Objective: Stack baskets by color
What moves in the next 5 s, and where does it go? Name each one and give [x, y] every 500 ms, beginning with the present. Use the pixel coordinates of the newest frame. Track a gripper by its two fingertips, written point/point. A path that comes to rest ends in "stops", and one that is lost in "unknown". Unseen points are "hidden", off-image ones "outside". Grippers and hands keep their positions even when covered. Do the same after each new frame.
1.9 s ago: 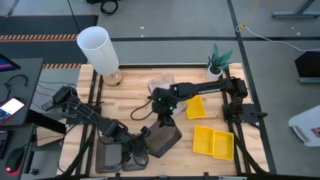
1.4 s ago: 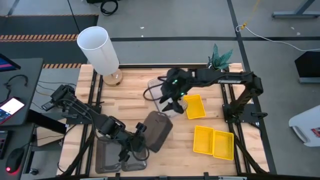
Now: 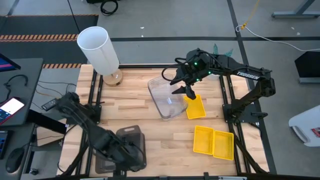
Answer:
dark gray translucent basket: [131, 143] [126, 137] stops
dark gray translucent basket: [134, 152] [127, 140] [127, 136] stops
dark gray translucent basket: [109, 154] [105, 154] [104, 154] [104, 154] [104, 154] [104, 154] [104, 154] [103, 153] [103, 152] [109, 148] [117, 143]
robot's left gripper: [127, 162]/[127, 162] [125, 154]/[125, 154] [127, 146]/[127, 151] [117, 139]/[118, 147] [106, 136]/[107, 140] [104, 133]/[105, 140] [102, 134]/[103, 137] [100, 138]/[100, 138] [98, 135]/[98, 135] [110, 116]/[110, 116] [118, 117]/[118, 117]
robot's right gripper: [172, 94]/[169, 86] [172, 96]/[169, 88] [172, 97]/[169, 89] [173, 101]/[170, 93] [172, 105]/[170, 97] [172, 105]/[170, 97] [172, 105]/[170, 97] [174, 105]/[171, 97] [175, 103]/[173, 94] stops

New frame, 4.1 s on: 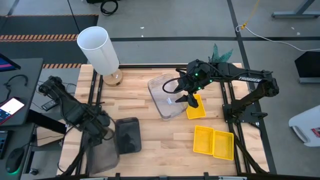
dark gray translucent basket: [102, 152] [111, 147] [119, 142] [124, 138] stops
robot's left gripper: [99, 130]/[99, 130] [112, 113]/[112, 113] [119, 118]/[119, 118] [124, 119]/[124, 124] [119, 120]/[119, 122] [121, 117]/[122, 122] [124, 117]/[124, 123] [126, 116]/[126, 121] [122, 118]/[122, 123] [122, 116]/[122, 121] [125, 119]/[124, 124]
robot's right gripper: [175, 103]/[173, 94] [175, 103]/[173, 94] [176, 103]/[174, 95] [180, 104]/[179, 96] [183, 109]/[182, 101] [188, 110]/[188, 103] [198, 119]/[199, 112] [203, 132]/[204, 125] [204, 131]/[206, 125] [205, 129]/[206, 125] [205, 129]/[205, 128]

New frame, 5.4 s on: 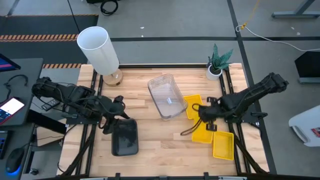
yellow basket: [194, 107] [194, 107] [196, 109] [199, 113] [201, 117] stops
yellow basket: [202, 129] [201, 110] [200, 107] [201, 111] [203, 116] stops
yellow basket: [223, 145] [223, 145] [223, 145] [223, 145] [223, 145] [223, 145] [223, 145] [224, 145] [224, 146] [223, 146] [216, 139]
robot's left gripper: [129, 118]/[128, 123] [131, 116]/[130, 121] [132, 119]/[131, 124] [125, 115]/[124, 120] [125, 117]/[124, 122] [124, 116]/[122, 121] stops
robot's right gripper: [205, 118]/[205, 118] [202, 97]/[202, 97] [197, 94]/[197, 94] [204, 100]/[204, 100] [204, 110]/[204, 107] [206, 111]/[207, 105] [210, 121]/[211, 115] [220, 134]/[220, 127] [219, 137]/[219, 131] [221, 137]/[221, 136] [213, 125]/[213, 125]

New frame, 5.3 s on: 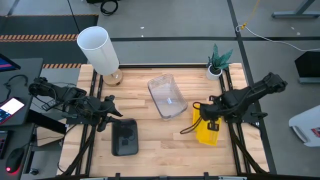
yellow basket: [209, 130] [207, 127] [206, 123] [204, 121] stops
robot's left gripper: [122, 116]/[121, 121] [123, 115]/[122, 120] [123, 114]/[122, 119] [123, 114]/[122, 119] [122, 115]/[122, 119] [123, 116]/[122, 121] [125, 120]/[124, 125] [122, 109]/[122, 111] [125, 107]/[125, 107] stops
robot's right gripper: [208, 118]/[208, 118] [204, 107]/[204, 107] [205, 106]/[205, 106] [202, 111]/[202, 109] [197, 110]/[197, 105] [194, 110]/[195, 105] [193, 111]/[193, 106] [193, 108]/[193, 103] [193, 105]/[193, 101] [193, 103]/[193, 99] [193, 95]/[194, 91]

